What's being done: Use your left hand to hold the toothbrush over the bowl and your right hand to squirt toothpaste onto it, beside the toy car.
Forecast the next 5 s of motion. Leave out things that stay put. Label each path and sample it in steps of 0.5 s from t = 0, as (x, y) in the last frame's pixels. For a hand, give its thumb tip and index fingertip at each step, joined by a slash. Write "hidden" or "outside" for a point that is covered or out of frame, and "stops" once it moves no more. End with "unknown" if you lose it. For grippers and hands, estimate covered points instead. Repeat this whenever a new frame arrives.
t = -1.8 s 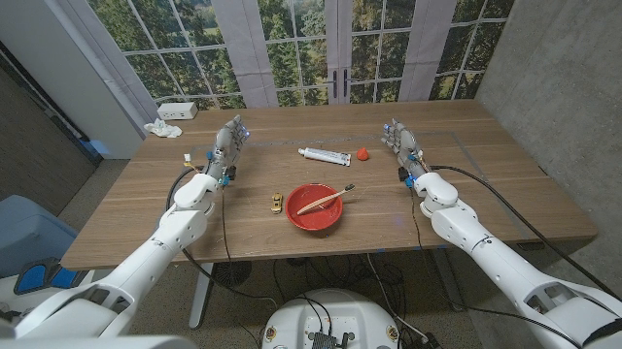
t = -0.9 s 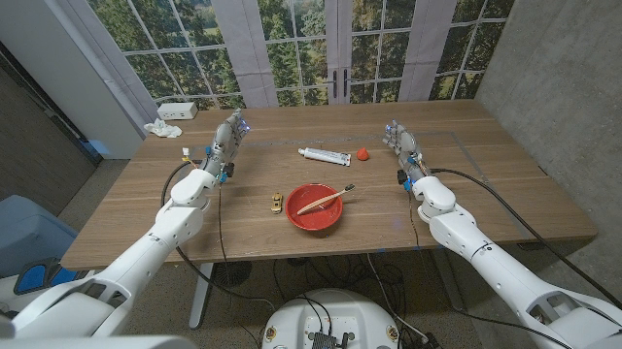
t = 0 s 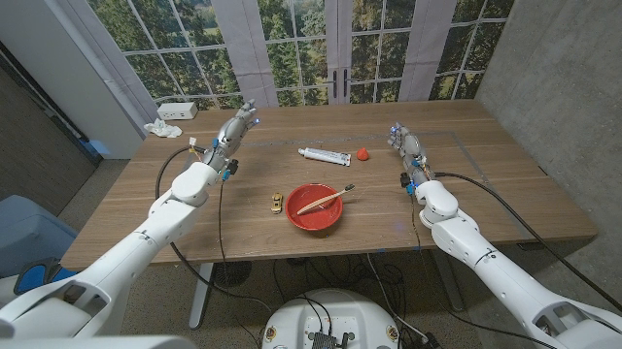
left robot hand: (256, 110)/(253, 101) (262, 109)/(260, 98) (269, 110)/(268, 96) (276, 113)/(276, 98) (283, 117)/(284, 101) (290, 124)/(292, 108) (295, 132)/(301, 117) (299, 141)/(307, 130) (301, 150)/(311, 145) (303, 157)/(314, 160) (306, 163)/(314, 170)
right robot hand: (398, 131)/(398, 123) (401, 131)/(400, 123) (404, 133)/(403, 125) (406, 134)/(406, 126) (409, 135)/(409, 127) (412, 137)/(411, 130) (415, 140)/(414, 133) (419, 144)/(419, 136) (424, 147)/(424, 138) (427, 150)/(428, 141) (432, 152)/(432, 143)

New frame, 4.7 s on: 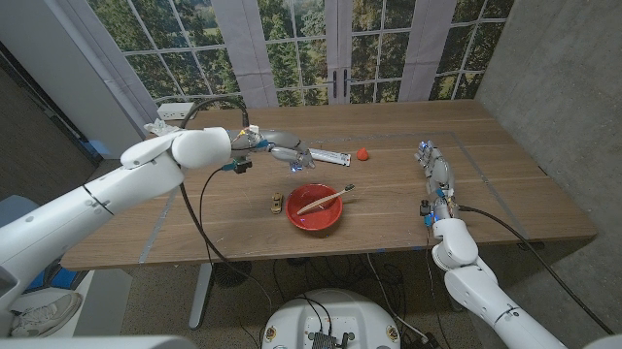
left robot hand: (303, 160)/(314, 166) (307, 166)/(315, 174) (312, 175)/(317, 183) (316, 184)/(320, 189) (319, 190)/(321, 194) (320, 194)/(322, 197) (321, 199)/(324, 199) (321, 203)/(325, 200) stops
right robot hand: (429, 150)/(430, 142) (433, 153)/(433, 144) (439, 157)/(440, 148) (444, 161)/(446, 152) (448, 163)/(450, 154) (453, 166)/(454, 156) (455, 169)/(457, 159) stops

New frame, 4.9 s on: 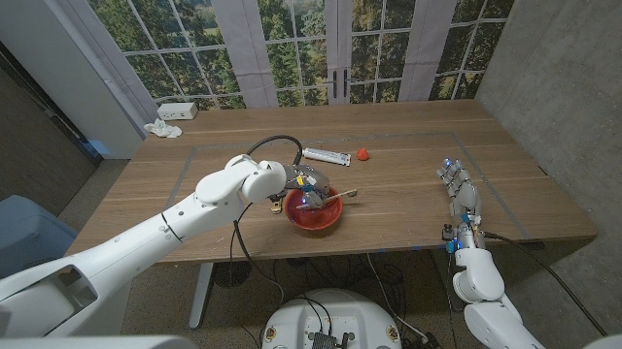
wooden toothbrush: (328, 200) (329, 198) (331, 190) (327, 176) (323, 165) (317, 158) (310, 153) (304, 149) (295, 147) (290, 147) (286, 147)
left robot hand: (320, 205)/(325, 199) (321, 203)/(326, 197) (322, 196)/(326, 189) (320, 182)/(323, 175) (315, 172)/(319, 165) (309, 165)/(314, 159) (302, 160)/(308, 156) (295, 157)/(302, 154) (287, 154)/(292, 152) (283, 152)/(288, 151) (280, 151)/(285, 150)
right robot hand: (458, 170)/(458, 160) (458, 169)/(458, 160) (456, 168)/(456, 158) (451, 162)/(450, 153) (444, 157)/(443, 147) (435, 150)/(434, 141) (427, 143)/(423, 133) (417, 135)/(412, 126) (405, 129)/(398, 119) (393, 125)/(384, 116) (382, 122)/(372, 113)

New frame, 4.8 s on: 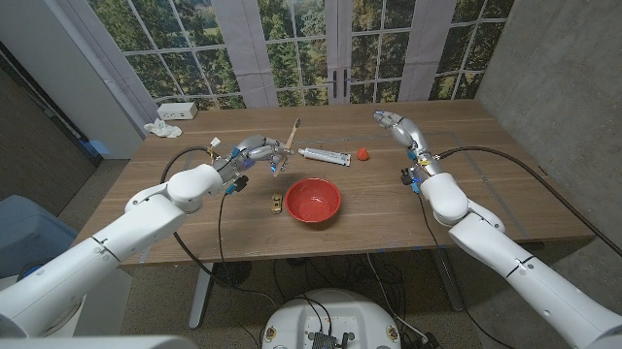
wooden toothbrush: (287, 147) (285, 147) (283, 146) (281, 146) (278, 146) (275, 147) stops
left robot hand: (281, 151)/(286, 150) (280, 150)/(284, 149) (279, 150)/(283, 147) (276, 149)/(280, 147) (273, 150)/(278, 147) (271, 150)/(276, 148) stops
right robot hand: (386, 122)/(375, 113) (376, 121)/(368, 113) (366, 120)/(361, 112) (357, 120)/(354, 112) (350, 121)/(348, 113) (343, 123)/(342, 114) (336, 126)/(336, 116) (332, 131)/(333, 121) (329, 134)/(331, 123) (326, 136)/(328, 126) (322, 139)/(324, 128)

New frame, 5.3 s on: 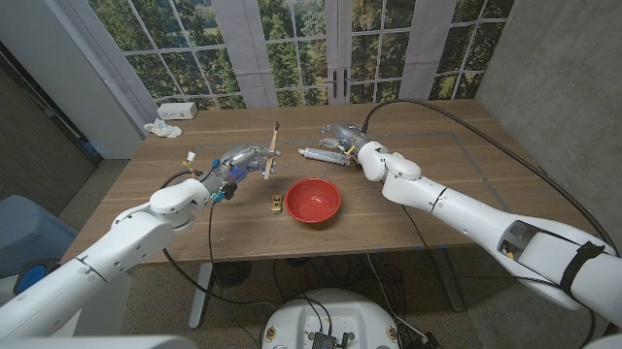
white toothpaste tube: (326, 156) (326, 156) (326, 156) (326, 156) (326, 156) (326, 156) (326, 155) (327, 154) (329, 151) (333, 148) (334, 144)
right robot hand: (320, 142)/(321, 130) (316, 144)/(317, 133) (312, 148)/(314, 137) (308, 150)/(313, 140) (306, 153)/(314, 144) (306, 154)/(315, 146) (306, 154)/(316, 146) (308, 153)/(318, 145) (314, 149)/(322, 140) (323, 145)/(328, 135) (324, 141)/(328, 130)

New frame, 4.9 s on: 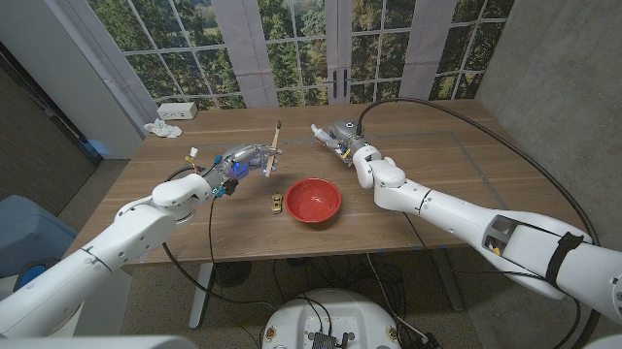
wooden toothbrush: (273, 148) (272, 149) (273, 149) (277, 150) (281, 150) (286, 151) (291, 153) (294, 156) stops
white toothpaste tube: (333, 145) (334, 137) (338, 132) (340, 129) (341, 126) (339, 125) (337, 127) (336, 130) (335, 132) stops
left robot hand: (269, 150)/(275, 150) (269, 150)/(275, 150) (270, 150)/(276, 150) (273, 151)/(279, 151) (277, 151)/(283, 151) (281, 152)/(287, 153) (286, 154)/(292, 155) (289, 156)/(295, 158) stops
right robot hand: (324, 142)/(328, 131) (326, 136)/(328, 124) (330, 133)/(331, 120) (332, 133)/(331, 119) (333, 133)/(331, 118) (332, 134)/(328, 118) (331, 137)/(327, 120) (330, 140)/(325, 124) (329, 142)/(323, 127) stops

